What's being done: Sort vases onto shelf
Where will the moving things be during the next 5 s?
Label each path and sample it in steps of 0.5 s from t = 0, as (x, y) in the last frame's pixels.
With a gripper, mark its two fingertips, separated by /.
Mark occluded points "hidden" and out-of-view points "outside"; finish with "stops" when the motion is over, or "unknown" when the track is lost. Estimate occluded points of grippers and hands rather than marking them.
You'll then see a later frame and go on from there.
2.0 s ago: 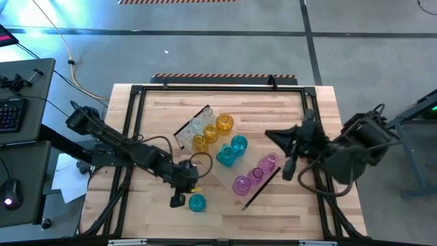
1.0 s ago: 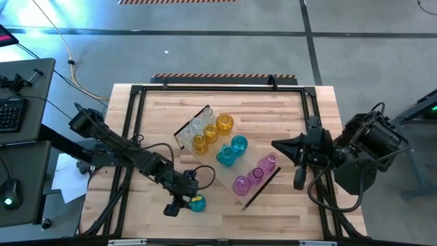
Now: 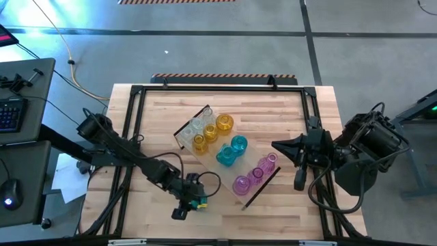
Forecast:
teal glass vase: (197, 202) (190, 200) hidden hidden hidden (208, 169) (211, 168) (213, 169) stops
robot's left gripper: (197, 200)/(194, 209) (189, 196)/(186, 205) (185, 196)/(184, 200) (183, 198)/(182, 199) (194, 192)/(194, 193) (203, 171)/(203, 172) (206, 168)/(206, 169) (209, 171)/(209, 172) (213, 169)/(212, 171) (213, 168)/(212, 171) (213, 165)/(213, 172)
robot's right gripper: (272, 144)/(272, 144) (272, 144)/(272, 144) (273, 144)/(273, 144) (273, 145)/(273, 145) (273, 145)/(273, 145) (272, 154)/(272, 154) stops

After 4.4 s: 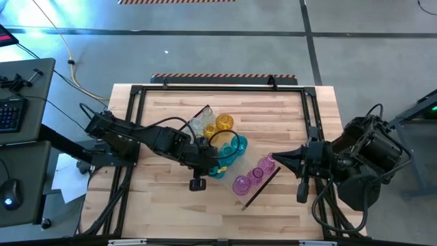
robot's left gripper: (213, 169)/(212, 171) (213, 166)/(213, 171) (215, 165)/(215, 172) (216, 164)/(216, 171) (197, 170)/(197, 172) (198, 172)/(198, 172) (201, 173)/(201, 173) (205, 171)/(205, 171) (200, 170)/(200, 170) (194, 145)/(194, 145) (162, 119)/(162, 119)
robot's right gripper: (273, 156)/(273, 156) (273, 156)/(273, 156) (273, 155)/(273, 155) (274, 157)/(274, 157) (275, 157)/(275, 157) (275, 157)/(275, 157) (276, 158)/(276, 158) (279, 159)/(279, 159) (279, 159)/(279, 159) (280, 161)/(280, 161) (299, 151)/(299, 151)

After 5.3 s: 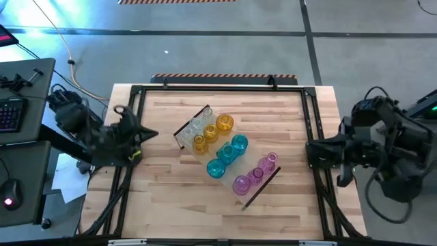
robot's left gripper: (159, 132)/(159, 132) (155, 152)/(155, 152) (155, 167)/(155, 167) (157, 149)/(157, 149) (152, 132)/(152, 132) (148, 150)/(148, 150) (155, 163)/(155, 163) (172, 162)/(172, 162) (163, 142)/(162, 143) (162, 138)/(162, 138) (166, 140)/(166, 140)
robot's right gripper: (308, 143)/(308, 143) (298, 154)/(298, 154) (293, 162)/(293, 162) (297, 155)/(297, 155) (301, 141)/(301, 141) (302, 142)/(302, 142) (303, 142)/(303, 142) (303, 142)/(303, 142) (305, 145)/(305, 145) (305, 146)/(305, 146) (300, 147)/(300, 147)

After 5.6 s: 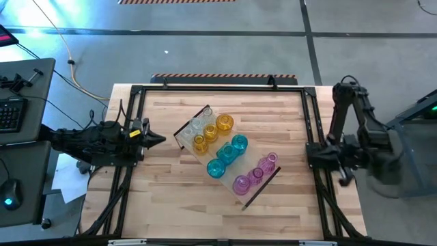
robot's right gripper: (308, 156)/(308, 156) (315, 190)/(315, 190) (291, 147)/(291, 147) (312, 135)/(312, 135) (304, 142)/(304, 142) (293, 149)/(293, 149) (290, 147)/(290, 147) (285, 147)/(285, 147) (279, 152)/(279, 152) (278, 156)/(278, 156) (278, 156)/(278, 156)

